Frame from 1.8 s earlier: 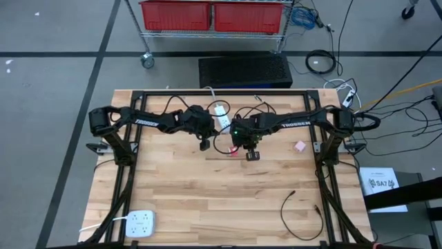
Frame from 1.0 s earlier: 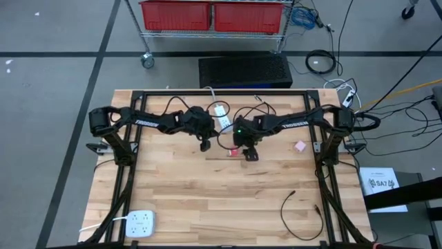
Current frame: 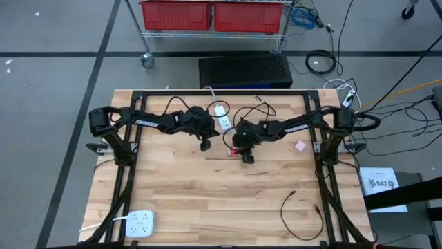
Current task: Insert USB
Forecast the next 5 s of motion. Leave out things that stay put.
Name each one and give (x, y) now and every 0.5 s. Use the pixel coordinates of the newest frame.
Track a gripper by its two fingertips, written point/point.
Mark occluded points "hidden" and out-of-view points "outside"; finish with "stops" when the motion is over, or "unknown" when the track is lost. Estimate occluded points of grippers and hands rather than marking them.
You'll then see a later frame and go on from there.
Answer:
red and white USB charger: (233, 151) hidden hidden hidden hidden (209, 145) (193, 170) (189, 180) (188, 186) (189, 186) hidden
robot's left gripper: (219, 134)/(219, 135) (219, 135)/(219, 136) (213, 129)/(213, 129) (210, 122)/(210, 123) (207, 123)/(207, 124) (211, 130)/(211, 130) (208, 143)/(208, 143) (188, 166)/(188, 166) (179, 184)/(179, 184) (185, 194)/(185, 194) (203, 176)/(203, 176)
robot's right gripper: (235, 152)/(234, 148) (238, 135)/(237, 130) (240, 116)/(239, 112) (236, 117)/(235, 113) (231, 120)/(230, 116) (231, 124)/(231, 123) (230, 135)/(230, 135) (243, 156)/(243, 156) (245, 165)/(245, 165) stops

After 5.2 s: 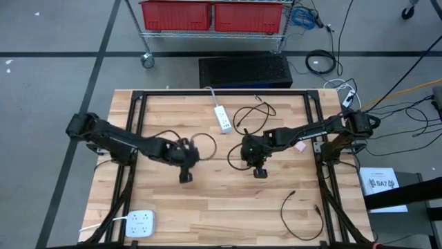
robot's left gripper: (194, 163)/(194, 163) (187, 161)/(191, 167) (191, 158)/(197, 166) (198, 150)/(202, 158) (209, 151)/(211, 161) (209, 156)/(210, 165) (209, 157)/(210, 164) (205, 155)/(206, 162) (203, 155)/(205, 163) (192, 158)/(194, 166) (185, 160)/(187, 165)
robot's right gripper: (248, 166)/(248, 166) (248, 166)/(248, 166) (248, 169)/(248, 169) (231, 160)/(231, 160) (216, 162)/(216, 162) (218, 162)/(218, 162) (223, 155)/(223, 155) (216, 161)/(216, 157) (213, 163)/(211, 153) (210, 163)/(208, 154) (226, 162)/(224, 152)

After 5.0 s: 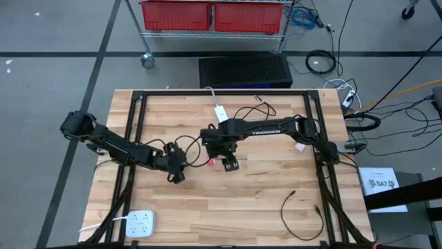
red and white USB charger: (211, 162) (210, 162) (210, 161) (209, 160) (209, 161) (209, 161) hidden (213, 134) (214, 137) stops
robot's left gripper: (185, 160)/(187, 165) (189, 161)/(189, 161) (188, 160)/(188, 161) (187, 160)/(187, 160) (187, 160)/(187, 161) (187, 160)/(187, 161) (191, 158)/(191, 158) (194, 146)/(194, 146) (202, 135)/(204, 143) (212, 136)/(214, 147) (216, 137)/(218, 147)
robot's right gripper: (226, 162)/(224, 152) (211, 159)/(208, 150) (208, 163)/(206, 153) (209, 165)/(206, 155) (209, 168)/(207, 157) (211, 163)/(210, 159) (202, 157)/(200, 152) (207, 140)/(206, 134) (212, 139)/(212, 133) (211, 142)/(211, 136) (212, 143)/(211, 137)

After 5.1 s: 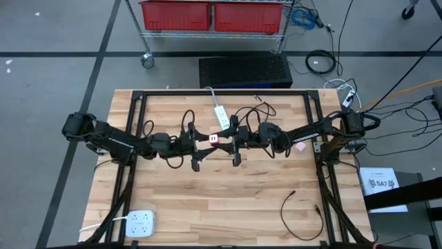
red and white USB charger: (214, 139) (213, 140) (215, 139) (215, 145) (215, 147) (215, 147) (215, 144) (215, 142) (216, 137) (223, 126) (227, 119)
robot's left gripper: (216, 137)/(218, 147) (216, 137)/(217, 145) (216, 137)/(218, 145) (217, 143)/(218, 151) (218, 145)/(218, 153) (218, 146)/(218, 153) (217, 145)/(218, 152) (217, 144)/(218, 151) (217, 137)/(218, 145) (213, 126)/(216, 132) (203, 110)/(205, 112)
robot's right gripper: (211, 143)/(211, 137) (211, 145)/(211, 139) (211, 149)/(211, 135) (222, 143)/(222, 130) (218, 148)/(218, 137) (215, 149)/(215, 137) (214, 149)/(214, 139) (213, 145)/(213, 140) (214, 137)/(215, 132) (220, 123)/(221, 118) (225, 118)/(227, 114)

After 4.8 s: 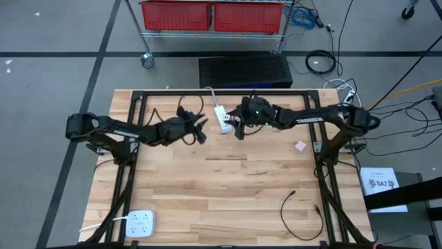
red and white USB charger: (227, 119) (228, 118) (219, 122) (222, 121) (227, 119) (229, 125) (228, 133) (224, 138) (221, 140) stops
narrow white power strip: (223, 119) (220, 120) (214, 120) (213, 120) (213, 120) (215, 126) (220, 136) (221, 138) stops
robot's left gripper: (205, 115)/(208, 119) (205, 111)/(206, 111) (207, 114)/(207, 114) (204, 104)/(204, 104) (210, 97)/(210, 97) (214, 109)/(214, 109) (221, 123)/(221, 123) stops
robot's right gripper: (225, 120)/(226, 115) (225, 121)/(226, 117) (215, 127)/(216, 122) (216, 117)/(217, 112) (225, 120)/(225, 115) (229, 129)/(229, 124) (227, 138)/(227, 133) (222, 142)/(221, 137) stops

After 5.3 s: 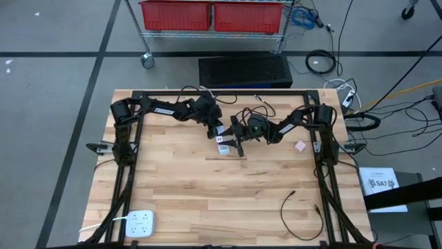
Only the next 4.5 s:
robot's right gripper: (219, 143)/(218, 138) (222, 141)/(221, 137) (223, 143)/(222, 138) (223, 143)/(223, 138) (220, 143)/(220, 138) (222, 143)/(222, 139) (224, 145)/(224, 139) (224, 145)/(224, 138) (226, 143)/(226, 135) (227, 142)/(228, 133)

